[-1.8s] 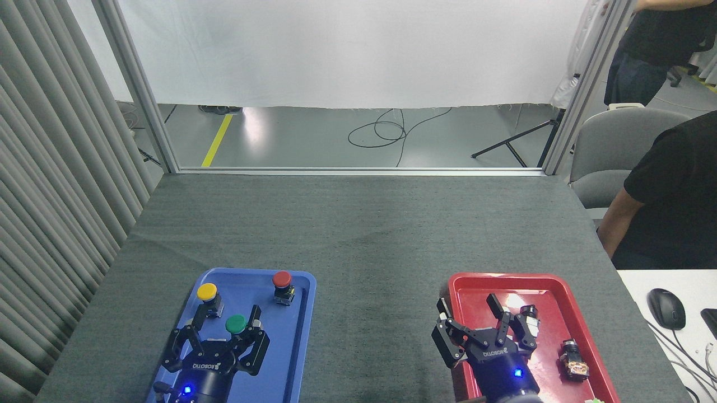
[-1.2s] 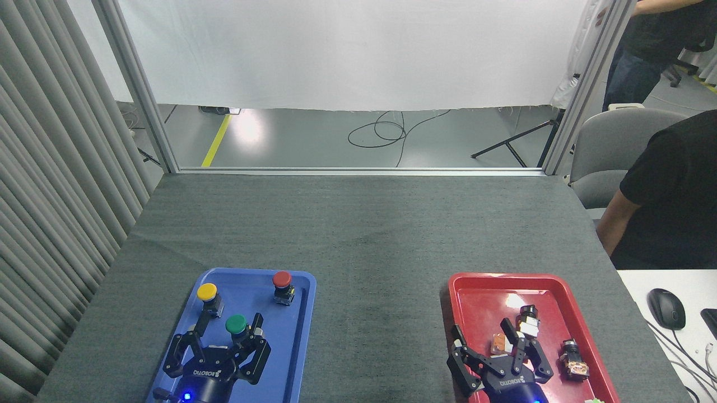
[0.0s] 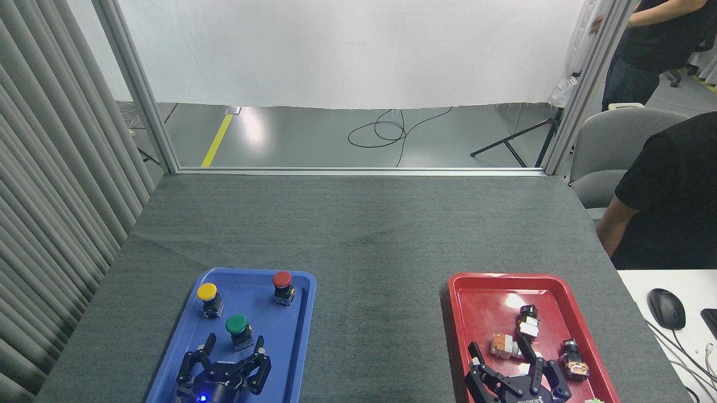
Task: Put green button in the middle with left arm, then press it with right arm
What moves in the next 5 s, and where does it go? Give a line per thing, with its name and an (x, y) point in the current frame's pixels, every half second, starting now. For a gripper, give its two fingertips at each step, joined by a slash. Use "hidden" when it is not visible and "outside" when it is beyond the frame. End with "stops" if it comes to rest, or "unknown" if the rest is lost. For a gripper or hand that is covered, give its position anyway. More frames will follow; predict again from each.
green push button: (239, 331) (239, 331) (240, 332) (243, 328) (328, 307) (371, 323) (384, 343) stops
robot's left gripper: (214, 331)/(258, 333) (222, 327)/(265, 327) (232, 323)/(258, 323) (245, 320)/(253, 320) (326, 279)/(330, 280) (398, 320)/(399, 321) (395, 333)/(396, 333) (383, 328)/(404, 339) (372, 324)/(411, 346) (379, 317)/(421, 340) (295, 302)/(339, 311)
robot's right gripper: (518, 337)/(473, 343) (520, 337)/(474, 343) (521, 338)/(475, 343) (522, 339)/(476, 344) (531, 340)/(484, 343) (555, 341)/(509, 341) (556, 340)/(510, 340) (557, 340)/(511, 340) (559, 340)/(513, 340) (557, 338)/(511, 341) (518, 323)/(509, 325)

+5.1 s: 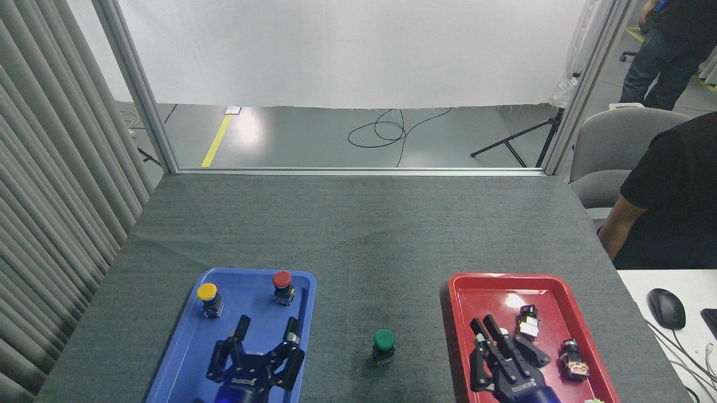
robot's left gripper: (246, 311)/(289, 312) (193, 332)/(236, 328) (196, 332)/(238, 327) (196, 331)/(239, 326) (197, 331)/(239, 327) (197, 330)/(239, 326) (197, 332)/(240, 327) (197, 331)/(240, 326) (200, 333)/(242, 329) stops
robot's right gripper: (485, 317)/(477, 319) (427, 314)/(421, 317) (406, 326)/(399, 329) (398, 329)/(392, 332) (392, 325)/(386, 329) (389, 331)/(382, 335) (385, 338)/(378, 341) (392, 322)/(384, 325) (478, 300)/(435, 313) (552, 319)/(509, 325) (559, 321)/(514, 324)

